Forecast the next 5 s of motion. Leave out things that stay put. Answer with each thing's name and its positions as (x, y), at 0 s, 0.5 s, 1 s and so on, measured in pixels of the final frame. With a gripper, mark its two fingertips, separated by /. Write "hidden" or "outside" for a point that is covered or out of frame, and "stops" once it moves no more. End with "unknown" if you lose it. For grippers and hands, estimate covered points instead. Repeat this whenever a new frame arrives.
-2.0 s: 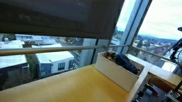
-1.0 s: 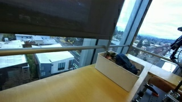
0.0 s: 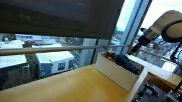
dark garment: (126, 64) (125, 65) (125, 65) (124, 66) (124, 65) (125, 62) (126, 55) (126, 46) (117, 64) (113, 61) (106, 71)
gripper: (131, 52)/(129, 55) (124, 61)/(121, 64) (122, 71)/(118, 76) (121, 74)/(118, 77) (120, 74)/(119, 75) (124, 63)/(124, 63) (128, 42)/(128, 42) (127, 26)/(127, 26) (125, 28)/(125, 28) (116, 35)/(116, 35) (113, 42)/(113, 43)

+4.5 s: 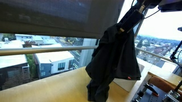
dark garment: (113, 61) (105, 72) (97, 83) (91, 91) stops
pink garment: hidden hidden hidden (120, 67) (120, 67) (120, 67) (120, 68) (121, 67) (121, 64) (118, 47) (115, 29)
cream cloth: hidden hidden hidden (115, 63) (115, 63) (115, 63) (115, 63) (115, 62) (115, 61) (115, 55) (114, 49)
gripper: (115, 35)/(115, 35) (113, 43)/(113, 43) (116, 38)/(115, 40) (123, 41)/(121, 44) (120, 55)/(117, 58) (118, 66)/(115, 70) (117, 70)/(114, 73) (117, 71)/(115, 72) (118, 67)/(118, 67) (121, 50)/(121, 50) (122, 29)/(122, 29)

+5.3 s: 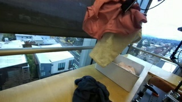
pink garment: (113, 18) (107, 41) (102, 65) (96, 86) stops
cream cloth: (114, 45) (114, 61) (115, 77) (115, 91) stops
checkered garment: (126, 70) (126, 70) (126, 70) (126, 70) (126, 70) (126, 70) (126, 71) (126, 71) (127, 71) (127, 66) (127, 56)
peach cloth: (127, 68) (127, 68) (127, 68) (127, 68) (127, 68) (127, 68) (125, 68) (125, 69) (125, 68) (124, 63) (121, 54)
gripper: (118, 16)/(118, 16) (112, 27)/(112, 27) (114, 40)/(114, 42) (121, 38)/(119, 41) (126, 44)/(124, 47) (128, 59)/(125, 62) (129, 73)/(127, 77) (129, 78)/(128, 82) (129, 76)/(128, 77) (130, 63)/(130, 63) (132, 40)/(132, 40)

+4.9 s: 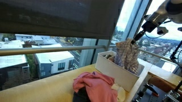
checkered garment: (127, 58) (123, 46) (119, 37) (111, 38) (104, 43) (101, 55) (93, 84) (92, 86) (92, 87) stops
peach cloth: (121, 55) (120, 44) (119, 34) (111, 34) (105, 37) hidden (96, 71) (99, 77) (101, 82) stops
gripper: (132, 44)/(131, 44) (134, 22)/(134, 22) (129, 14)/(129, 14) (124, 4)/(124, 3) outside (115, 14)/(116, 13) (115, 27)/(115, 28) (118, 30)/(118, 31) (121, 40)/(120, 42) (120, 52)/(118, 55) (120, 61)/(118, 63)

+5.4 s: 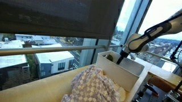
small pale round object: hidden hidden hidden hidden hidden (116, 46) (114, 53) (111, 63) (108, 73) stops
gripper: (119, 63)/(116, 66) (116, 64)/(114, 68) (114, 65)/(112, 68) (113, 65)/(113, 66) (114, 60)/(114, 61) (114, 47)/(114, 47) (110, 43)/(110, 43) (110, 50)/(110, 54) (115, 47)/(115, 52) (118, 44)/(116, 48) (111, 46)/(108, 49)

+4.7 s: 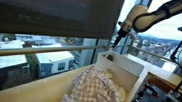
red plush vegetable with green leaves: (109, 59) (109, 59) (109, 59) (109, 59) (109, 59) (109, 57) (110, 55) (111, 51) (109, 54) (107, 60) (109, 64)
gripper: (115, 44)/(113, 47) (111, 47)/(108, 50) (113, 51)/(109, 54) (112, 58)/(108, 60) (109, 59)/(104, 61) (108, 61)/(105, 62) (107, 62)/(106, 62) (110, 50)/(110, 50) (107, 46)/(107, 46) (106, 58)/(105, 58) (110, 62)/(110, 63)

